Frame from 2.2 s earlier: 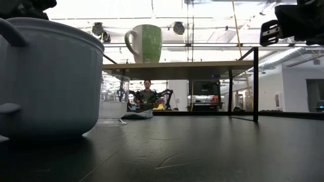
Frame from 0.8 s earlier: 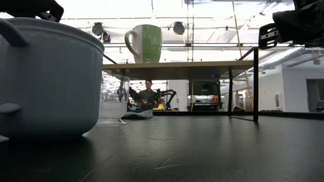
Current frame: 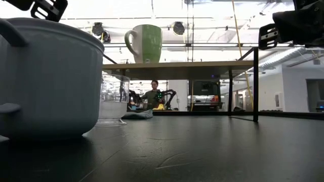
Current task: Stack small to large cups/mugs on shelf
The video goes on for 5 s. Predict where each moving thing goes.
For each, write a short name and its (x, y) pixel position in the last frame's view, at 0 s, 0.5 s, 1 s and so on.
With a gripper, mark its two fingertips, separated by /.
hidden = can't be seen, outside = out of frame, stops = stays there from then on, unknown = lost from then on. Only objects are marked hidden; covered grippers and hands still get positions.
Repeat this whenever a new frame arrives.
left gripper: (55, 18)/(28, 7) (49, 17)/(24, 0) (55, 18)/(17, 5) (55, 14)/(21, 0) (54, 13)/(20, 0) (66, 16)/(27, 13) (65, 24)/(28, 24) (77, 21)/(38, 26) (74, 18)/(37, 19) (78, 22)/(41, 28) (81, 27)/(49, 31)

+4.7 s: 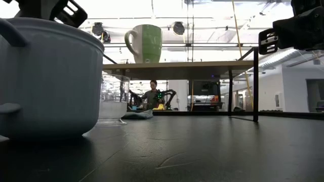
gray ceramic mug: (48, 78) (46, 79) (44, 79) (44, 80) (45, 79) (48, 76) (71, 50) (79, 26) (74, 19) (65, 17) (63, 27)
left gripper: (80, 24)/(43, 31) (81, 29)/(53, 31) (83, 34)/(62, 32) (84, 34)/(64, 33) (85, 33)/(67, 35) (88, 27)/(76, 34) (84, 5)/(76, 9) (71, 0)/(65, 1) (57, 0)/(52, 0) (43, 0)/(38, 0) (40, 10)/(35, 12)

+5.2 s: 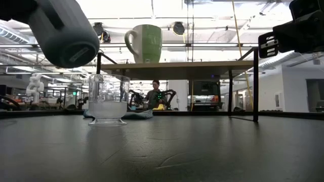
gray ceramic mug: (64, 30) (93, 9) (127, 2) hidden hidden (173, 0) (188, 0) (195, 11) (187, 28) (183, 30) (183, 35)
left gripper: (42, 15)/(36, 16) (76, 3)/(71, 5) (109, 0)/(105, 0) outside outside outside outside (192, 0)/(190, 0) (187, 10)/(187, 13) (183, 15)/(182, 17) (184, 19)/(182, 22)

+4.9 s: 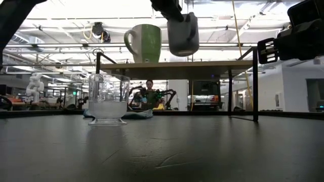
gray ceramic mug: (183, 35) (183, 38) (182, 40) (183, 41) (184, 41) (186, 42) (187, 45) stops
left gripper: (184, 19)/(182, 21) (183, 22)/(182, 24) (183, 25)/(181, 27) (183, 25)/(182, 28) (184, 25)/(182, 27) (186, 28)/(184, 30) (187, 31)/(185, 34) (186, 32)/(184, 35) (186, 32)/(184, 35) (186, 26)/(183, 30) outside

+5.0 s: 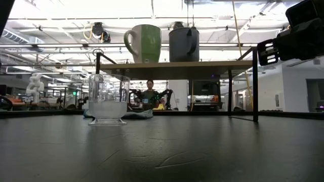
left gripper: outside (127, 4)/(118, 14) (99, 8)/(72, 3) (86, 20)/(81, 33) (78, 33)/(74, 48) (73, 37)/(73, 52) (73, 40)/(72, 55) (70, 37)/(70, 51) (69, 37)/(52, 38) (83, 32)/(74, 41) (107, 26)/(107, 42)

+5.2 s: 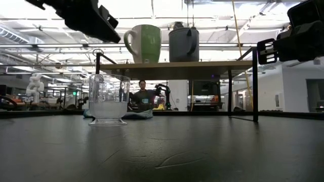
left gripper: (117, 23)/(119, 40) (109, 36)/(107, 56) (106, 46)/(104, 61) (103, 55)/(100, 67) (100, 65)/(97, 72) (105, 48)/(98, 63) (107, 44)/(96, 62) (105, 60)/(91, 70) (102, 76)/(86, 79) (100, 82)/(85, 83) (96, 78)/(91, 81)

